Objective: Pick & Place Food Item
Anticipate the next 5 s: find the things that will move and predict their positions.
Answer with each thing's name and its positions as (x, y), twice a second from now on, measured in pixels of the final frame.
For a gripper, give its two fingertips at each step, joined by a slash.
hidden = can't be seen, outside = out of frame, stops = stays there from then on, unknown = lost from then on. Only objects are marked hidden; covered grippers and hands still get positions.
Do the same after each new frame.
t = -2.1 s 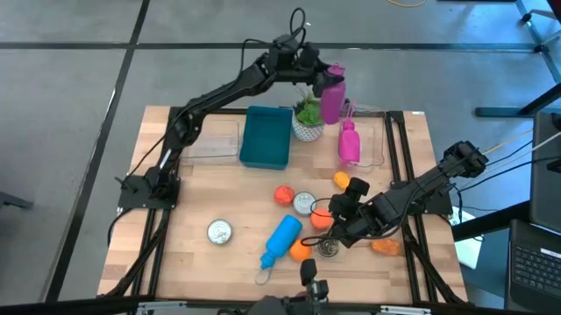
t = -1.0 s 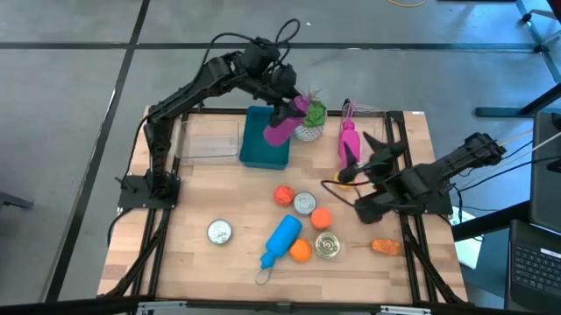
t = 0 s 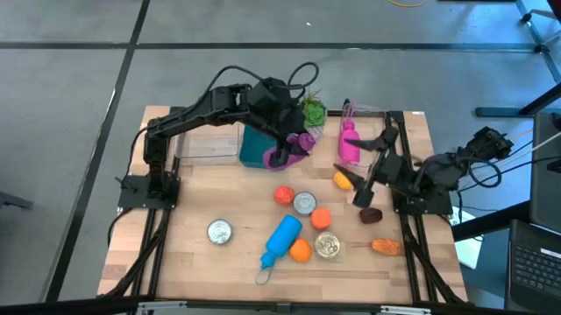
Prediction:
purple bottle: (288, 153) (280, 164) (284, 165) (286, 167) (287, 167) (287, 165) (287, 163) (288, 162) (287, 161) (283, 156) (320, 128)
robot's left gripper: (309, 136)/(307, 151) (302, 152)/(298, 168) (305, 154)/(301, 171) (307, 155)/(303, 172) (307, 156)/(303, 173) (307, 156)/(303, 173) (307, 155)/(303, 172) (307, 155)/(303, 172) (308, 153)/(303, 173) (295, 144)/(291, 164) (271, 127)/(271, 146)
robot's right gripper: (333, 163)/(344, 139) (304, 164)/(312, 140) (301, 172)/(306, 146) (297, 173)/(302, 147) (297, 169)/(301, 145) (297, 165)/(301, 149) (298, 162)/(300, 150) (298, 160)/(299, 153) (298, 159)/(299, 153) (298, 153)/(300, 148) (319, 118)/(323, 115)

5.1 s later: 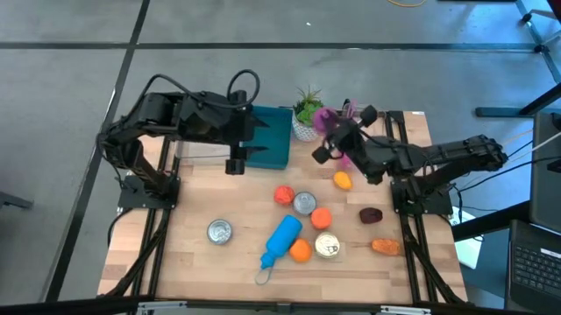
purple bottle: (327, 123) (348, 110) (370, 113) (374, 117) (374, 121) (374, 125) stops
robot's left gripper: (268, 126)/(268, 146) (253, 130)/(252, 149) (245, 129)/(244, 148) (247, 133)/(246, 151) (250, 135)/(249, 153) (250, 134)/(249, 153) (250, 134)/(249, 153) (250, 134)/(249, 153) (250, 138)/(249, 156) (241, 193)/(235, 207) (256, 228)/(253, 237)
robot's right gripper: (322, 114)/(326, 111) (345, 97)/(349, 94) (372, 95)/(376, 94) (381, 104)/(386, 104) (381, 103)/(385, 103) (381, 106)/(385, 105) (381, 106)/(385, 106) (377, 105)/(390, 104) (369, 87)/(384, 83) (319, 147)/(325, 133) (318, 162)/(324, 149)

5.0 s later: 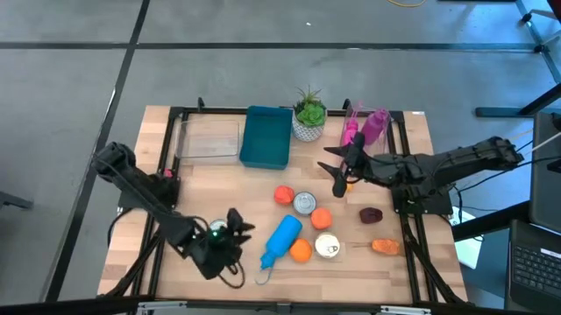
blue bottle: (281, 241) (281, 241) (281, 241) (274, 238) (281, 235) (294, 234) (293, 232) (291, 232) (293, 232) (294, 230) (295, 227)
silver can: (304, 204) (304, 204) (304, 204) (304, 204) (305, 203) (314, 197) (320, 192) stops
orange: (301, 250) (301, 250) (301, 250) (301, 250) (304, 253) (309, 258) stops
robot's left gripper: (256, 228)/(253, 237) (263, 255)/(262, 267) (262, 264)/(266, 271) (271, 262)/(275, 267) (268, 239)/(265, 246) (293, 240)/(288, 243) (292, 249)/(284, 250) (285, 258)/(273, 259) (283, 260)/(272, 260) (294, 249)/(283, 248) (296, 245)/(284, 245)

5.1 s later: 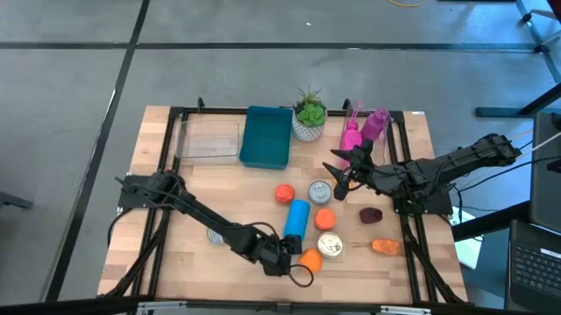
blue bottle: (295, 227) (296, 226) (296, 224) (296, 221) (298, 219) (281, 186) (281, 178) (288, 178) (290, 179) (294, 181) (295, 181)
robot's left gripper: (296, 245)/(283, 245) (299, 248)/(286, 246) (301, 245)/(289, 243) (300, 243)/(290, 241) (305, 243)/(297, 243) (293, 188)/(292, 204) (277, 154)/(278, 168) (298, 164)/(297, 178) (301, 166)/(299, 180) (305, 170)/(303, 184) (308, 169)/(306, 183)
robot's right gripper: (323, 163)/(330, 151) (323, 163)/(330, 151) (323, 164)/(331, 152) (323, 164)/(331, 152) (324, 162)/(332, 151) (323, 163)/(331, 151) (321, 171)/(324, 154) (299, 174)/(303, 157) (294, 175)/(296, 157) stops

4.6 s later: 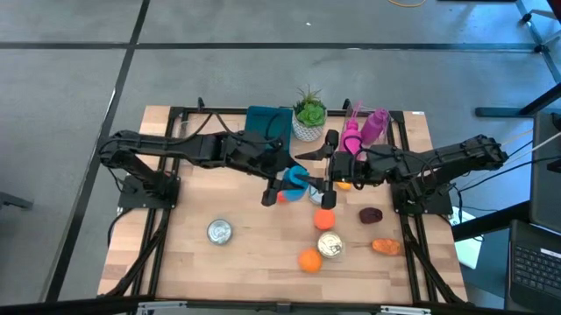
blue bottle: (295, 182) (295, 181) (296, 180) (295, 179) (298, 173) (317, 148) (340, 128) (361, 125) (368, 127) (372, 133) (372, 142)
robot's left gripper: (306, 170)/(304, 184) (308, 169)/(306, 183) (308, 170)/(306, 184) (307, 167)/(305, 184) (287, 162)/(285, 179) (254, 160)/(252, 179) (231, 162)/(229, 180) (222, 171)/(219, 187) (215, 172)/(212, 188) stops
robot's right gripper: (293, 175)/(295, 157) (293, 175)/(294, 160) (293, 173)/(294, 165) (293, 173)/(293, 167) (294, 164)/(295, 159) (311, 135)/(314, 131) (337, 109)/(341, 107) (361, 95)/(366, 93) (373, 102)/(378, 101) (378, 112)/(383, 112) (381, 121)/(385, 122)

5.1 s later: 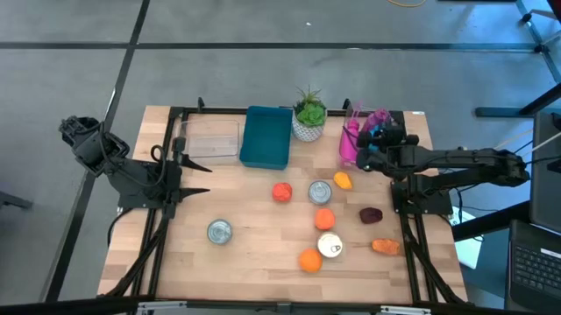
red round fruit: (281, 192) (281, 192) (281, 192) (281, 192) (281, 192) (281, 192) (280, 192) (278, 195) (276, 197) (272, 195) (263, 189)
robot's left gripper: (213, 173)/(210, 190) (213, 173)/(210, 190) (213, 174)/(211, 190) (234, 204)/(230, 217) (247, 202)/(242, 214) (230, 183)/(228, 197) (221, 182)/(220, 196) stops
robot's right gripper: (381, 122)/(385, 123) (378, 123)/(387, 124) (374, 107)/(389, 107) (317, 146)/(325, 136) (291, 189)/(295, 177) (279, 193)/(282, 182) (280, 197)/(283, 187) (271, 193)/(273, 188) (277, 207)/(279, 194) (274, 206)/(280, 187) (267, 199)/(271, 185)

